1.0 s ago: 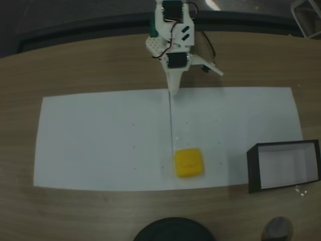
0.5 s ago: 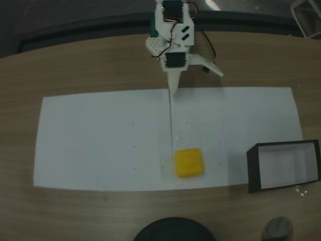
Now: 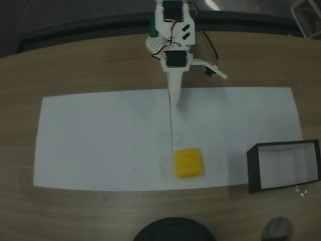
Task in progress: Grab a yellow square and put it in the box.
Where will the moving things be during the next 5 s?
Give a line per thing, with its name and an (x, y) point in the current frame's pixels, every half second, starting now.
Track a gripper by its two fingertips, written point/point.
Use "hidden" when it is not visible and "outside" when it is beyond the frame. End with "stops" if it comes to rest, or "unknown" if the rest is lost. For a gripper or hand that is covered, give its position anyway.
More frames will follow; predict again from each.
yellow square block: (189, 163) (189, 163) (189, 163) (188, 162) (187, 161) (281, 141) (300, 140) (300, 145) (283, 167) (276, 174) (274, 175)
white robot gripper: (175, 102)/(175, 105) (189, 81)/(198, 68) (197, 120)/(203, 136) (190, 151)/(195, 178) (187, 153)/(189, 175) (269, 131)/(294, 147) (294, 136)/(310, 149) (293, 141)/(310, 153) (291, 144)/(318, 157) (289, 107)/(294, 101) outside

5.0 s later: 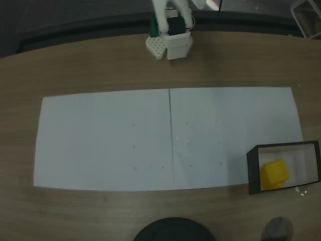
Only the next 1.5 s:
white robot gripper: outside outside (188, 96)/(189, 95) (182, 105)/(183, 108)

